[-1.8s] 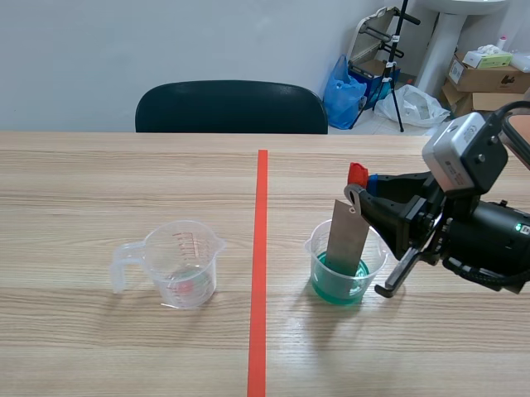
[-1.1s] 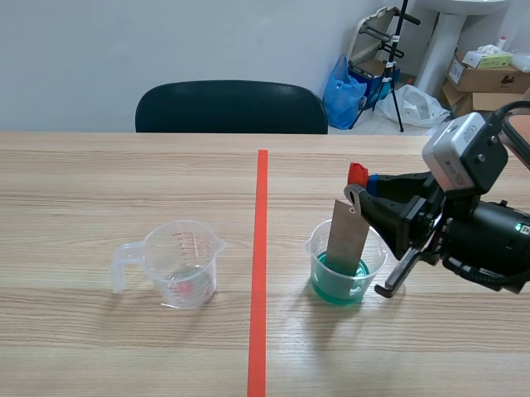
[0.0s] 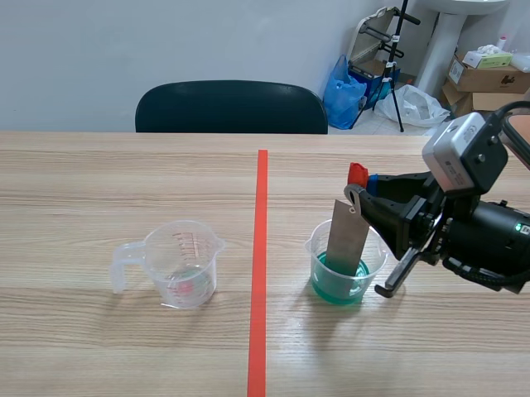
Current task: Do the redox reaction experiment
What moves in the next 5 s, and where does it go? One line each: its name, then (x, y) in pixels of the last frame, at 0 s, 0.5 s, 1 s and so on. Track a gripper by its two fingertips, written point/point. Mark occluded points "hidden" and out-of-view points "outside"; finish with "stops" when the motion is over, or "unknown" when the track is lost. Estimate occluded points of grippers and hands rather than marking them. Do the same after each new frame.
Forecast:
rectangular metal plate: (345, 246) (345, 246) (345, 246) (345, 246) (348, 237) (355, 215) (363, 187) (372, 177) stops
red alligator clip: (356, 184) (356, 184) (356, 184) (356, 184) (363, 171) (375, 139) (386, 95) (392, 79) stops
robot's right gripper: (355, 185)/(356, 184) (355, 185)/(356, 184) (355, 185)/(356, 184) (355, 185)/(356, 184) (351, 187)/(352, 186) (374, 140)/(375, 139) (381, 91)/(382, 90) (391, 85)/(392, 84) stops

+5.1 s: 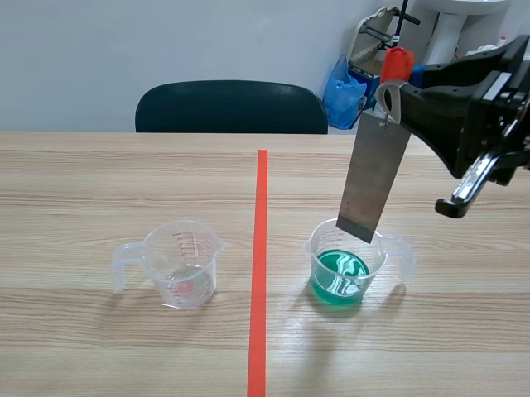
robot's left gripper: outside outside outside outside outside outside outside outside (57, 250)/(57, 250) (233, 188)/(233, 188) (284, 207)/(284, 207)

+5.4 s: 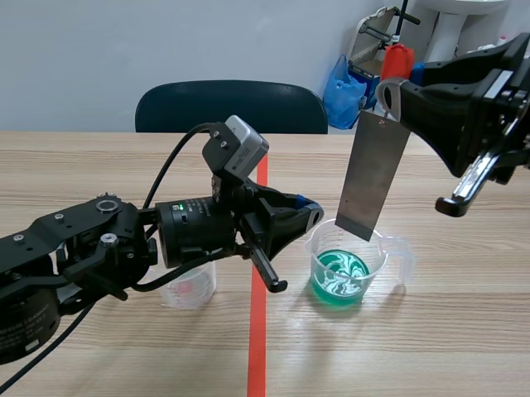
robot's left gripper: (313, 202)/(313, 202) (314, 203)/(314, 203) (244, 198)/(244, 198) (7, 245)/(7, 245) outside outside outside stops

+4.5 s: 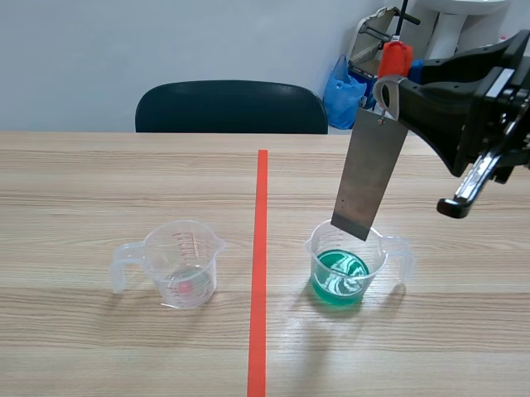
rectangular metal plate: (369, 175) (369, 175) (369, 175) (369, 175) (369, 175) (369, 175) (369, 175) (370, 180) (366, 184) (360, 203) (354, 223)
red alligator clip: (393, 74) (393, 74) (393, 74) (393, 74) (393, 74) (393, 74) (393, 74) (392, 81) (389, 90) (380, 117) (371, 147)
robot's right gripper: (388, 81)/(390, 80) (388, 81)/(390, 80) (388, 81)/(390, 80) (388, 81)/(390, 80) (388, 81)/(390, 80) (388, 81)/(390, 80) (388, 82)/(389, 81) (388, 88)/(389, 87) (386, 93)/(387, 92) (373, 120)/(374, 119) (367, 160)/(368, 159)

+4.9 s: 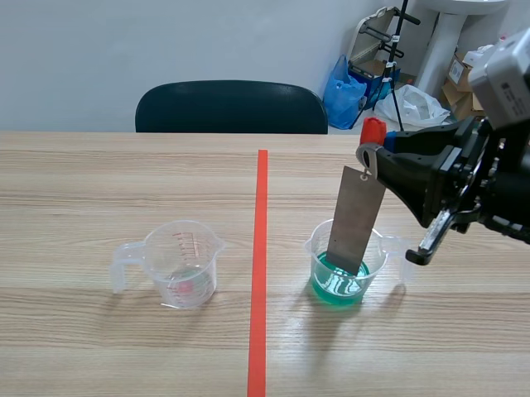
rectangular metal plate: (355, 221) (351, 234) (347, 246) stops
red alligator clip: (371, 143) (369, 164) (366, 185) stops
robot's right gripper: (367, 150)/(368, 149) (362, 187)/(363, 186) stops

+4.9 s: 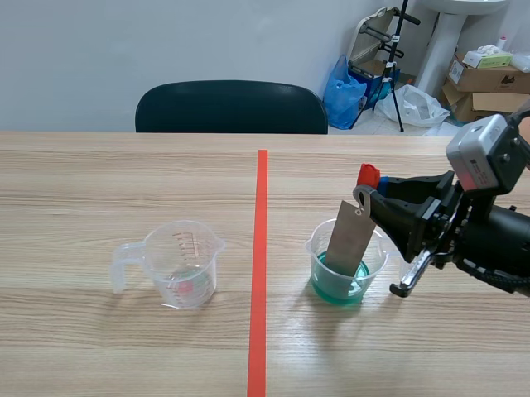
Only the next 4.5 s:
rectangular metal plate: (347, 246) (347, 246) (347, 246) (347, 246) (349, 245) (364, 228) (369, 187) (379, 153) (384, 145) (384, 145)
red alligator clip: (366, 185) (366, 185) (366, 185) (366, 185) (369, 183) (386, 158) (394, 99) (407, 45) (412, 31) (412, 31)
robot's right gripper: (364, 187)/(365, 186) (364, 187)/(365, 186) (364, 187)/(365, 186) (364, 187)/(365, 186) (365, 187)/(366, 186) (384, 158)/(385, 157) (387, 107)/(388, 106) (408, 32)/(410, 31) (406, 38)/(407, 37) (406, 38)/(407, 37)

